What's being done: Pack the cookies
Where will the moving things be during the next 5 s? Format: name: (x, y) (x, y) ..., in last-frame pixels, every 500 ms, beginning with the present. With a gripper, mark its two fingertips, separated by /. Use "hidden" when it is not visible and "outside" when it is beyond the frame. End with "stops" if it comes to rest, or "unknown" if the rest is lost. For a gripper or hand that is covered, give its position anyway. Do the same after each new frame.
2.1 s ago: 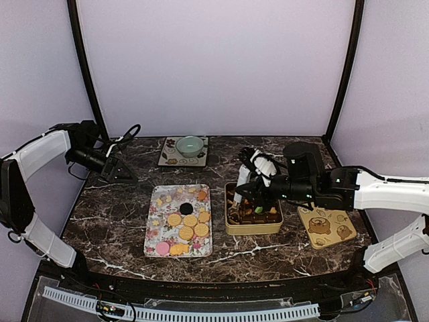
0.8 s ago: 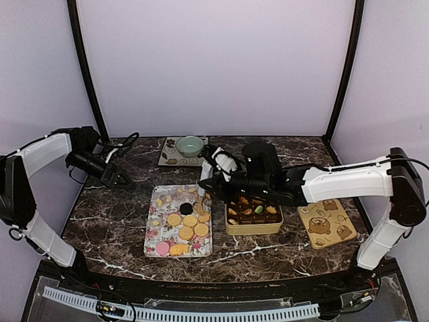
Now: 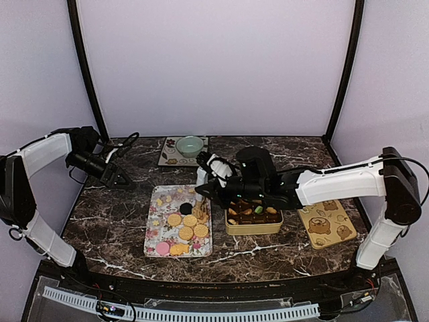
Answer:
white-handled tongs: (201, 193) (200, 191) (209, 177) (242, 170) (254, 186) (253, 185) (251, 185) (220, 170) (202, 170) (200, 173) (200, 177)
golden leaf-shaped cookie: (203, 217) (202, 219) (203, 212) (235, 204) (252, 218) (249, 219) stops
robot's right gripper: (196, 190)/(201, 183) (196, 187)/(200, 181) (202, 174)/(206, 169) (245, 163)/(249, 157) (251, 182)/(255, 177) (249, 182)/(252, 176) (248, 182)/(253, 175) (217, 165)/(222, 158) (196, 165)/(202, 157) (193, 170)/(199, 162) (195, 175)/(199, 169)

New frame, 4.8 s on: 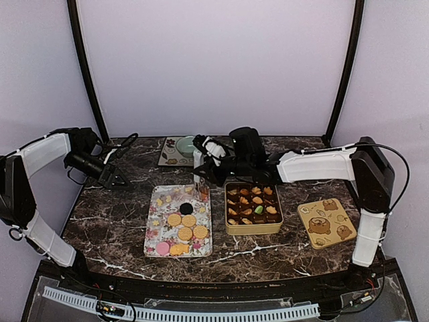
white-handled tongs: (200, 174) (201, 181) (201, 184) (198, 183) (197, 182) (204, 173) (201, 181) (198, 182) (196, 184) stops
round orange-brown cookie: (203, 195) (198, 203) stops
robot's right gripper: (194, 172)/(198, 165) (198, 181)/(202, 175) (196, 182)/(202, 173) (192, 180)/(197, 171) (191, 180)/(196, 173) (208, 155)/(213, 149) (196, 177)/(201, 171) (191, 179)/(197, 172) (189, 185)/(196, 177) stops

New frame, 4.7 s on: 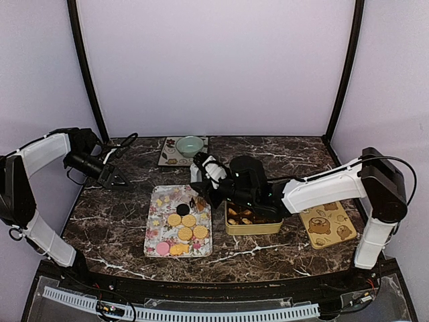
white-handled tongs: (196, 187) (195, 186) (194, 186) (193, 187) (191, 190) (188, 190) (188, 189) (188, 184) (185, 186) (188, 178) (190, 182)
robot's right gripper: (191, 186)/(197, 179) (192, 185)/(197, 179) (189, 185)/(196, 176) (187, 183)/(195, 176) (187, 192)/(195, 183) (183, 190)/(192, 181) (182, 188)/(191, 180) (181, 184)/(188, 177) (179, 186)/(185, 180) (183, 176)/(188, 170) (183, 179)/(188, 174)

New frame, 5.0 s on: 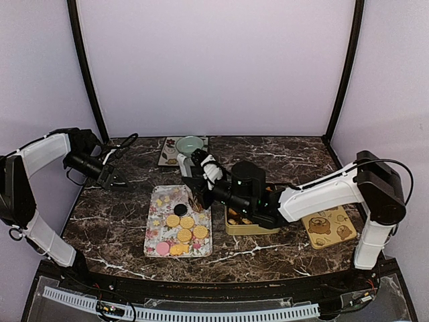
white-handled tongs: (190, 182) (176, 184) (172, 186) (171, 186) (167, 189) (165, 192) (161, 192) (168, 189) (174, 187) (181, 180) (191, 184)
robot's left gripper: (129, 186)/(132, 189) (129, 187)/(132, 190) (129, 188)/(132, 190) (141, 185)/(143, 187) (158, 187)/(160, 189) (159, 182)/(162, 185) (156, 181)/(160, 185) (160, 183)/(163, 188) (159, 182)/(163, 189) (138, 168)/(146, 174) (130, 169)/(138, 177)
robot's right gripper: (183, 179)/(188, 174) (166, 179)/(172, 173) (166, 183)/(172, 176) (162, 187)/(169, 179) (160, 186)/(166, 178) (159, 190)/(165, 182) (154, 189)/(161, 182) (153, 190)/(161, 182) (157, 190)/(163, 184) (170, 171)/(176, 165) (183, 182)/(192, 174)

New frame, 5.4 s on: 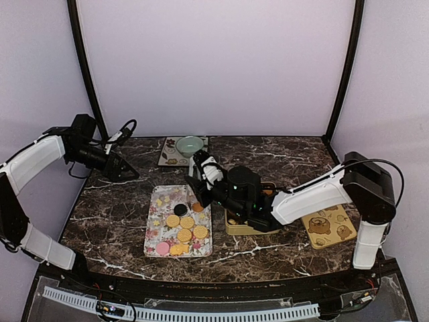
white-handled tongs: (194, 181) (195, 182) (197, 183) (198, 179) (198, 172) (226, 171) (248, 183) (264, 190) (257, 185) (224, 173) (162, 198)
round orange-brown cookie: (198, 207) (198, 207) (199, 207) (199, 202) (199, 194) (224, 195) (245, 208) (260, 218) (260, 220) (259, 220) hidden
robot's left gripper: (130, 168)/(138, 176) (130, 168)/(138, 176) (130, 169)/(138, 176) (130, 169)/(138, 176) (130, 169)/(139, 176) (131, 170)/(139, 177) (133, 170)/(140, 177) (133, 170)/(140, 177) (133, 170)/(140, 176) (127, 171)/(136, 175) (119, 177)/(128, 179)
robot's right gripper: (186, 177)/(195, 170) (190, 181)/(199, 174) (189, 181)/(198, 174) (187, 182)/(195, 176) (188, 172)/(196, 166) (225, 168)/(234, 161) (257, 182)/(265, 176) (256, 184)/(266, 177) (257, 183)/(268, 176) (213, 166)/(224, 157) (152, 199)/(159, 187)

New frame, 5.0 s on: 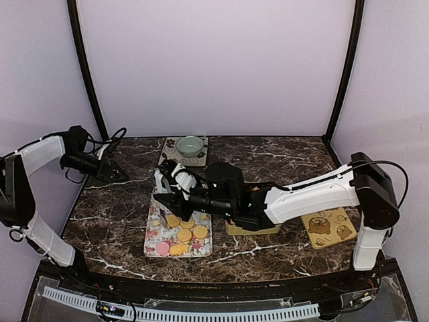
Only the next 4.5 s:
white-handled tongs: (163, 197) (147, 226) (148, 227) (149, 228) (155, 225) (181, 179) (256, 185) (267, 186) (274, 186) (279, 187)
round pink cookie: (162, 248) (162, 248) (163, 248) (163, 248) (167, 244) (181, 206) (253, 210) (264, 209) (271, 209) (272, 208)
robot's right gripper: (154, 197)/(161, 186) (139, 225)/(143, 212) (138, 228)/(143, 215) (139, 228)/(143, 215) (148, 224)/(152, 214) (169, 173)/(176, 163) (251, 178)/(258, 171) (269, 178)/(277, 172) (269, 181)/(279, 173) (274, 179)/(281, 174)

